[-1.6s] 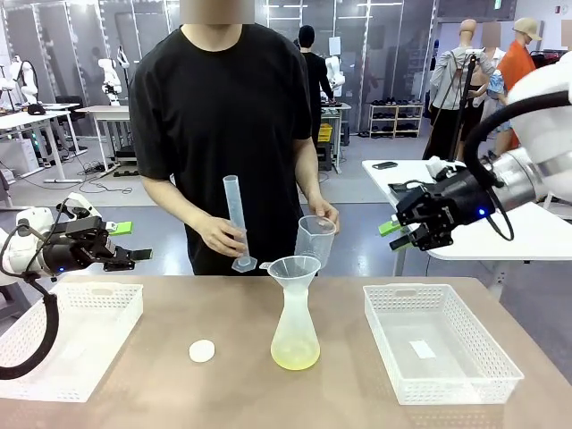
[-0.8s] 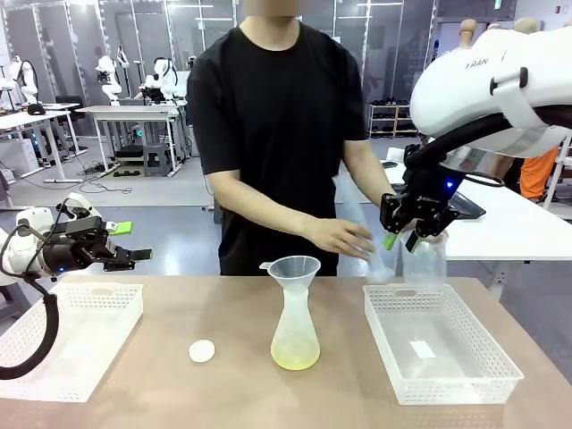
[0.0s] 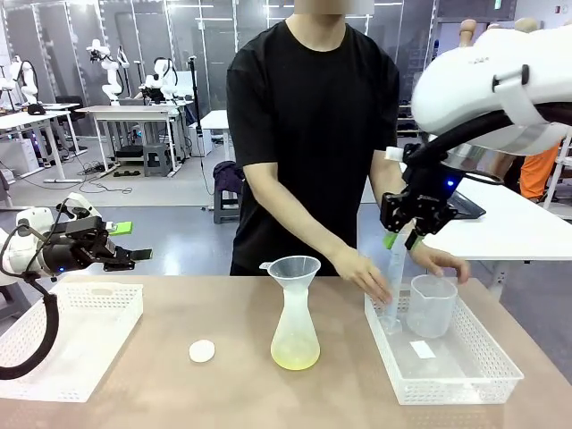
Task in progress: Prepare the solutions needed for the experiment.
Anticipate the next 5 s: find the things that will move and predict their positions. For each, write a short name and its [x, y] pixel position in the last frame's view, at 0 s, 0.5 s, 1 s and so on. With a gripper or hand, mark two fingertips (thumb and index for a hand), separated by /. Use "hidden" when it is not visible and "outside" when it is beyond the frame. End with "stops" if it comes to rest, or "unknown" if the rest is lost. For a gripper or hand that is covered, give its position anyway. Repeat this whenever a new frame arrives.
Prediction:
hand on the left: [384, 279]/[391, 293] [321, 279]/[325, 292] [259, 279]/[258, 291] [196, 279]/[191, 290] [199, 279]/[194, 290] [203, 279]/[198, 290] [207, 278]/[203, 290] stops
hand on the right: [441, 274]/[463, 281] [397, 268]/[414, 274] [354, 261]/[365, 267] [310, 255]/[316, 260] [320, 267]/[327, 271] [326, 272]/[334, 276] [329, 273]/[337, 277] stops
robot's right gripper: [408, 248]/[388, 245] [372, 230]/[354, 230] [341, 227]/[324, 230] [328, 239]/[312, 242] [328, 239]/[312, 243] [329, 247]/[312, 249] [325, 259]/[307, 262] [322, 268]/[304, 270] [314, 275]/[308, 275] [308, 274]/[307, 274] [309, 274]/[308, 274]

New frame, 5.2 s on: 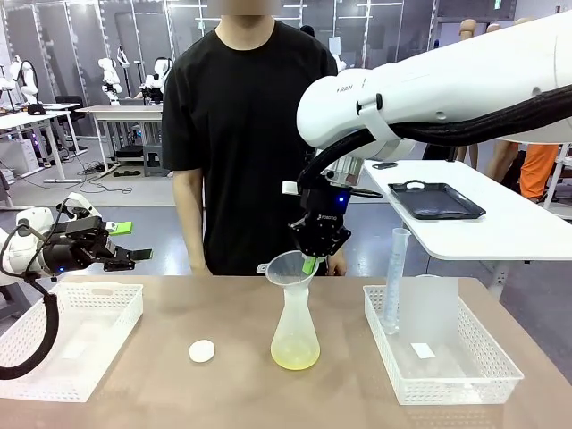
translucent plastic funnel: [291, 275] [290, 259] [291, 249] [293, 239] [300, 231] [336, 237] [380, 248] [379, 249] [422, 287] [451, 327] [447, 326]
hand on the left: [210, 278]/[206, 290] [210, 278]/[206, 290] [211, 278]/[206, 290] [211, 278]/[207, 290] [212, 278]/[208, 290] [213, 278]/[208, 290] [214, 278]/[209, 290] [214, 278]/[209, 290] [214, 278]/[209, 290] [216, 276]/[211, 287] [223, 272]/[217, 280]
hand on the right: [331, 273]/[339, 278] [331, 273]/[339, 278] [331, 273]/[339, 278] [331, 273]/[339, 278] [331, 273]/[339, 278] [331, 273]/[338, 278] [330, 273]/[337, 278] [329, 273]/[337, 278] [329, 273]/[337, 278] [327, 272]/[335, 277] [308, 267]/[325, 277]
robot's right gripper: [310, 271]/[308, 271] [308, 257]/[306, 257] [309, 242]/[308, 242] [309, 230]/[307, 230] [314, 228]/[312, 228] [360, 235]/[358, 235] [403, 250]/[401, 250] [397, 250]/[395, 249] [437, 286]/[435, 286] [476, 331]/[474, 329] [470, 327]/[468, 326]

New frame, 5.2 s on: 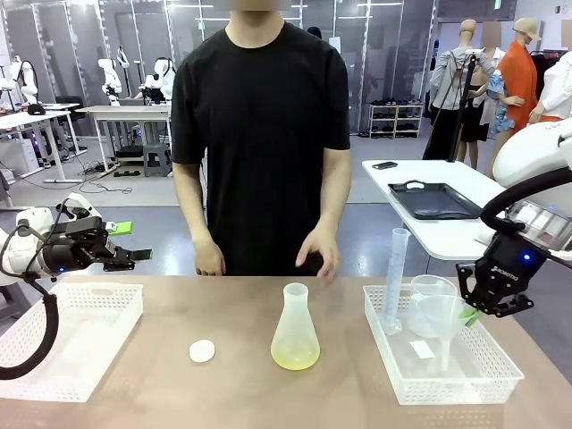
translucent plastic funnel: [444, 324] [427, 366] stops
conical flask with yellow liquid: [295, 331] [295, 331] [287, 307] [281, 283] [278, 262] [277, 262] [275, 261] [274, 261] [273, 259] [272, 262] [270, 280]
white screw cap: [202, 350] [202, 350] [202, 350] [202, 350] [207, 342] [229, 299] [252, 255] [270, 221] [271, 221] [271, 224] [267, 241]
hand on the left: [223, 271]/[218, 277] [216, 265]/[212, 273] [219, 266]/[215, 275] [219, 275]/[213, 284] [217, 299]/[201, 311] [234, 270]/[225, 278] [251, 242]/[249, 245] [264, 219]/[269, 217] [262, 216]/[268, 212] [263, 218]/[267, 215] [272, 235]/[264, 249]
hand on the right: [298, 265]/[321, 278] [283, 298]/[304, 312] [281, 271]/[294, 288] [278, 244]/[284, 263] [272, 224]/[276, 240] [272, 225]/[274, 240] [272, 225]/[272, 240] [273, 226]/[271, 240] [273, 225]/[271, 239] [273, 226]/[276, 242] [274, 235]/[295, 257]
robot's right gripper: [467, 325]/[463, 323] [469, 333]/[442, 319] [469, 335]/[441, 320] [469, 335]/[441, 320] [458, 320]/[431, 304] [425, 294]/[404, 275] [421, 277]/[412, 254] [422, 264]/[423, 239] [418, 261]/[422, 236] stops

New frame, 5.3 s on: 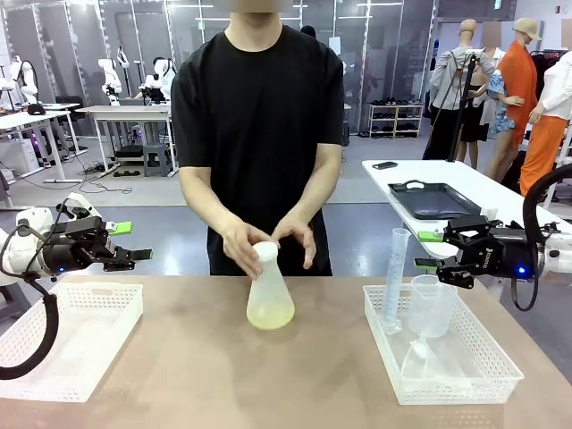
clear graduated cylinder: [395, 282] [395, 282] [395, 282] [395, 282] [395, 282] [395, 282] [395, 282] [395, 282] [393, 276] [385, 246] [380, 210]
clear plastic beaker: [431, 306] [431, 306] [431, 306] [431, 306] [431, 306] [431, 306] [431, 306] [431, 306] [429, 300] [418, 270] [409, 234]
translucent plastic funnel: [424, 366] [424, 366] [424, 366] [424, 366] [424, 366] [424, 366] [424, 366] [424, 366] [420, 357] [401, 311] [390, 261]
conical flask with yellow liquid: [269, 291] [258, 337] stops
white screw cap: [265, 251] [258, 295] [256, 301] stops
white plastic basket: [438, 344] [438, 344] [438, 344] [438, 344] [438, 344] [438, 344] [438, 344] [438, 344] [434, 336] [417, 297] [404, 252]
hand on the left: [277, 245]/[262, 269] [266, 274]/[250, 295] [253, 247]/[244, 257] [197, 271]/[191, 277] [196, 276]/[190, 286] [243, 269]/[238, 278] [329, 268]/[327, 277] [392, 303]/[396, 318] [431, 356]/[443, 377] [410, 308]/[417, 322] [397, 256]/[398, 265]
hand on the right: [274, 240]/[307, 266] [323, 254]/[327, 259] [324, 262]/[330, 269] [317, 270]/[323, 274] [315, 267]/[320, 273] [324, 257]/[329, 264] [349, 245]/[354, 252] [377, 246]/[380, 254] [385, 266]/[381, 280] [381, 243]/[387, 255] [379, 214]/[393, 224]
robot's left gripper: [132, 229]/[151, 252] [132, 229]/[151, 252] [132, 229]/[151, 252] [132, 229]/[151, 252] [143, 244]/[156, 267] [155, 266]/[161, 279] [156, 294]/[159, 285] [156, 296]/[160, 290] [168, 293]/[174, 283] [202, 296]/[211, 277] [201, 296]/[210, 278]

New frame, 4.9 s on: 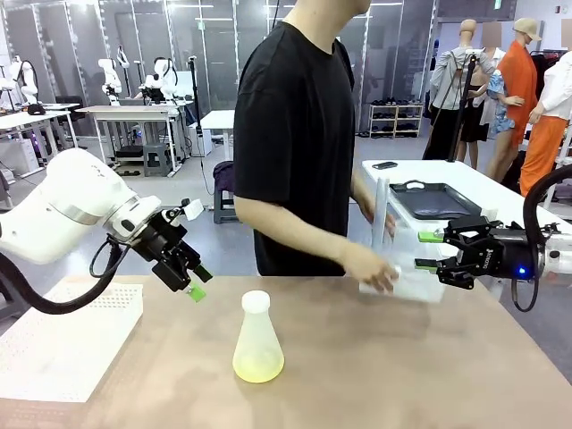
clear graduated cylinder: [379, 222] [388, 175] [408, 167] [415, 168] stops
clear plastic beaker: [409, 247] [413, 195] [428, 184] [433, 184] stops
translucent plastic funnel: [386, 275] [406, 213] [426, 199] [434, 200] stops
white plastic basket: [403, 266] [412, 207] [428, 195] [435, 195] stops
hand on the left: [393, 270]/[397, 278] [411, 212]/[408, 223] [435, 195]/[432, 207] [433, 198]/[429, 209] [381, 223]/[376, 234] [334, 257]/[330, 268] [367, 253]/[362, 263] [401, 245]/[396, 255] [418, 234]/[415, 244] [451, 210]/[450, 219] [457, 214]/[453, 224]
hand on the right: [379, 225]/[392, 235] [384, 177]/[399, 188] [403, 170]/[414, 177] [403, 170]/[411, 174] [392, 170]/[398, 169] outside outside outside outside outside outside
robot's left gripper: [202, 297]/[210, 279] [215, 301]/[223, 281] [224, 316]/[236, 296] [218, 321]/[238, 301] [234, 316]/[257, 297] [223, 316]/[252, 297] [221, 314]/[252, 296] [231, 323]/[263, 303] [227, 325]/[261, 305] [230, 326]/[266, 307] [236, 330]/[273, 311]

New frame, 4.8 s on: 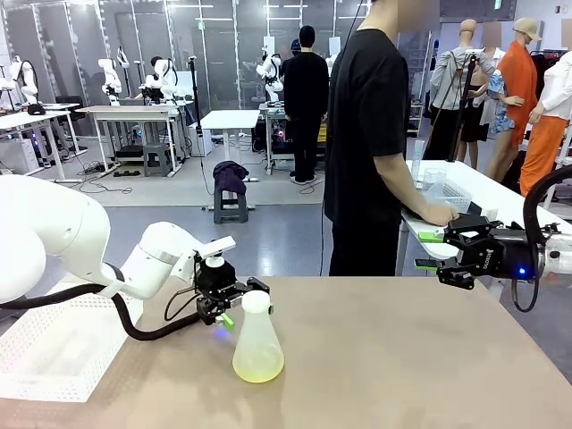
conical flask with yellow liquid: [258, 341] [258, 341] [258, 341] [258, 341] [254, 340] [231, 322] [196, 294] [160, 266] [114, 265] [80, 272] [65, 283]
white screw cap: [256, 301] [256, 301] [256, 301] [256, 301] [252, 298] [229, 279] [194, 250] [154, 221] [102, 220] [64, 229] [46, 242]
robot's left gripper: [235, 329]/[271, 310] [237, 333]/[275, 314] [243, 336]/[283, 318] [253, 335]/[279, 323] [262, 328]/[269, 325] [256, 322]/[266, 319] [223, 287]/[233, 283] [166, 246]/[178, 243] [116, 240]/[126, 235] [97, 247]/[105, 241] [66, 251]/[73, 245]

